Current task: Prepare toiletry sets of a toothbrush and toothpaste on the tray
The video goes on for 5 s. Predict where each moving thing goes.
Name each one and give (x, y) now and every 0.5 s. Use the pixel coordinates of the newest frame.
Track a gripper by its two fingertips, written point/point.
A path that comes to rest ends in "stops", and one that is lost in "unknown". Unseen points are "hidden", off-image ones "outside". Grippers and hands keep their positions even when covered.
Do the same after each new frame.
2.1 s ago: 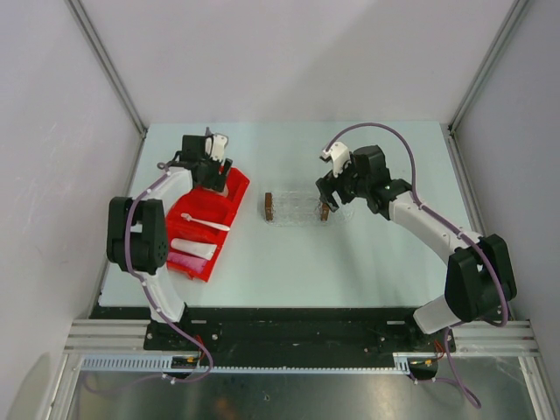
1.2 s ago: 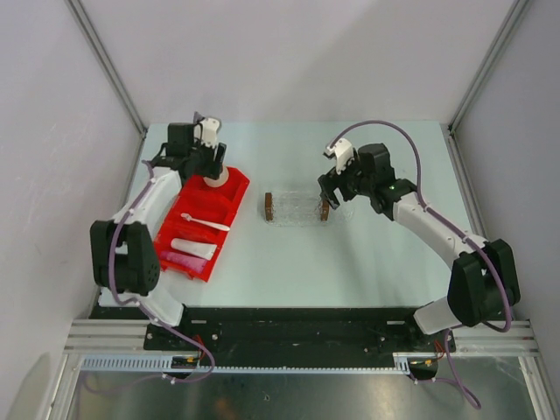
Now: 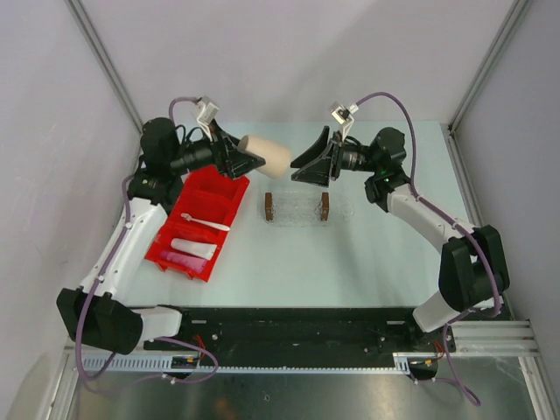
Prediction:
beige cup: (265, 157) (271, 160) (284, 155) (322, 134) (352, 148) (353, 178) (346, 191) (349, 198) (346, 199) stops
robot's left gripper: (255, 148)/(265, 159) (262, 154)/(272, 165) (262, 158)/(273, 171) (234, 149)/(253, 163) (204, 152)/(226, 162) (197, 160)/(219, 168) (197, 163)/(219, 171) (197, 164)/(219, 172) stops
robot's right gripper: (291, 175)/(290, 164) (283, 175)/(281, 168) (286, 172)/(286, 172) (326, 140)/(326, 140) (357, 160)/(357, 160) (358, 189)/(358, 188) (353, 201)/(353, 201) (351, 209)/(351, 209) (347, 208)/(348, 208) stops

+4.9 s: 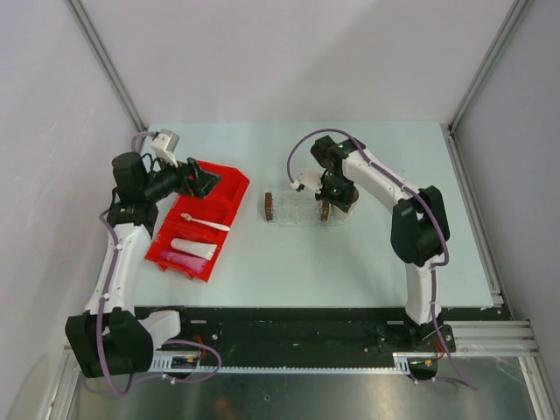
robot's left gripper: (199, 168)/(220, 176) (199, 168)/(220, 176) (198, 169)/(219, 177) (198, 169)/(219, 177) (185, 172)/(210, 182) (174, 190)/(198, 209) (193, 226)/(207, 250) (199, 237)/(212, 259) (200, 240)/(216, 259) (201, 243)/(218, 260) (202, 246)/(215, 257)
robot's right gripper: (346, 210)/(346, 210) (346, 212)/(346, 209) (345, 213)/(347, 205) (345, 200)/(348, 191) (353, 183)/(364, 169) (343, 185)/(353, 172) (334, 196)/(345, 181) (332, 200)/(342, 185) (332, 202)/(341, 188) stops

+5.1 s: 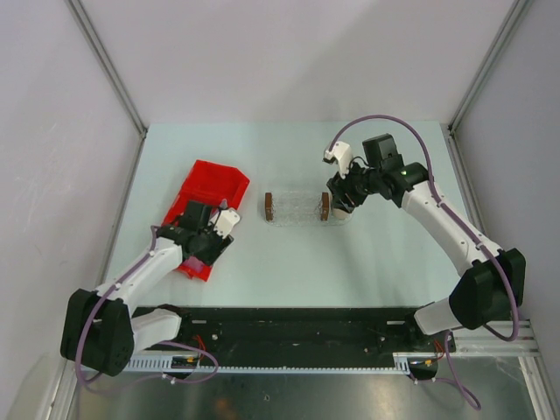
robot's left gripper: (203, 246)/(215, 257) (204, 247)/(212, 254) (209, 250)/(209, 250) (208, 247)/(208, 247) (204, 229)/(204, 229) (200, 222)/(200, 222) (193, 232)/(210, 249) (192, 235)/(210, 254) (195, 235)/(212, 252) (196, 239)/(210, 252) (201, 244)/(205, 248)

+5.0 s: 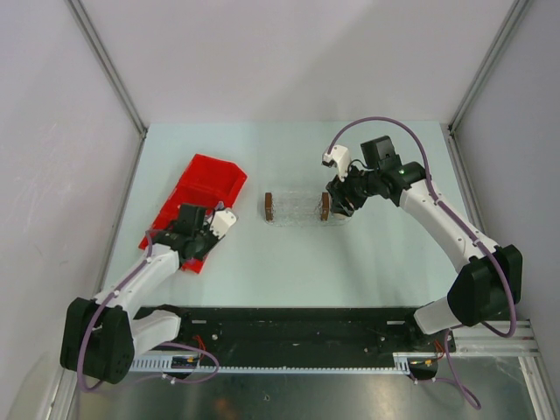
white toothpaste tube: hidden hidden hidden (192, 233) (188, 223) (191, 208) (203, 194) (228, 194) (238, 198) stops
robot's left gripper: (201, 244)/(206, 248) (203, 244)/(203, 244) (199, 239)/(199, 239) (188, 217)/(188, 217) (185, 209)/(185, 209) (186, 191)/(186, 191) (200, 178)/(200, 178) (227, 177)/(227, 177) (237, 181)/(237, 181) stops
robot's right gripper: (332, 210)/(340, 196) (331, 210)/(339, 197) (331, 211)/(339, 197) (329, 206)/(339, 192) (321, 199)/(331, 185) (293, 193)/(301, 175) (268, 193)/(273, 171) (258, 186)/(261, 162) (250, 194)/(250, 172) (241, 198)/(238, 175) (235, 195)/(233, 186)

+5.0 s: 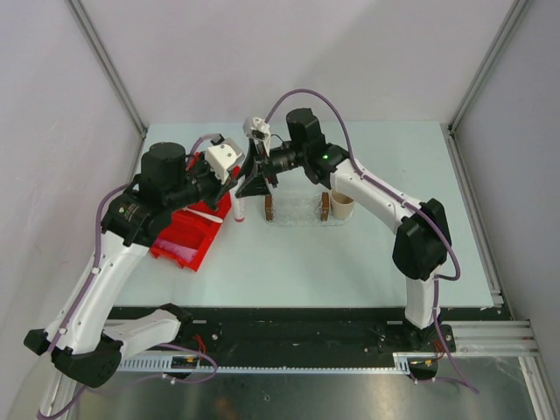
white toothpaste tube: (238, 199) (240, 202) (256, 192) (272, 182) (282, 175) (280, 178) (279, 180) (278, 183) stops
robot's left gripper: (238, 181)/(238, 181) (236, 181)/(236, 181) (221, 169)/(241, 191) (209, 173)/(230, 192) (212, 175)/(233, 193) (212, 177)/(233, 194) stops
robot's right gripper: (236, 195)/(233, 184) (235, 196)/(235, 196) (248, 183)/(248, 183) (282, 164)/(282, 164) (282, 167)/(282, 167) (281, 169)/(281, 169) (279, 173)/(279, 173) stops

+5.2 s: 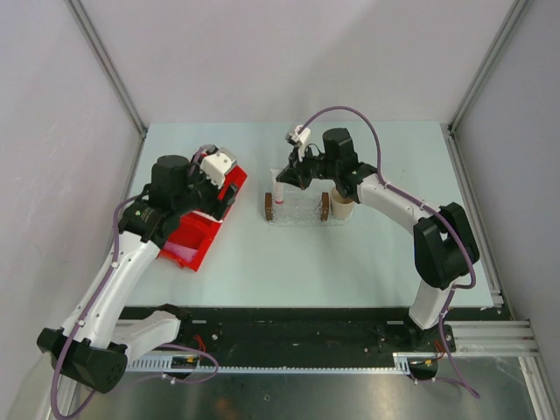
white toothpaste tube: (277, 186) (279, 188) (279, 189) (279, 191) (279, 192) (279, 194) stops
robot's left gripper: (213, 181)/(234, 198) (213, 181)/(234, 198) (213, 182)/(234, 199) (214, 182)/(234, 199) (214, 182)/(234, 199) (214, 183)/(234, 200) (215, 183)/(235, 201) (215, 184)/(235, 201) (215, 184)/(236, 201) (214, 183)/(235, 201) (200, 191)/(222, 208)
robot's right gripper: (278, 177)/(278, 177) (278, 179)/(278, 179) (279, 180)/(279, 180) (279, 182)/(279, 182) (279, 182)/(279, 182) (279, 185)/(279, 185) (279, 187)/(279, 187) (279, 190)/(279, 189) (277, 190)/(279, 186) (276, 190)/(280, 180) (287, 172)/(294, 161)

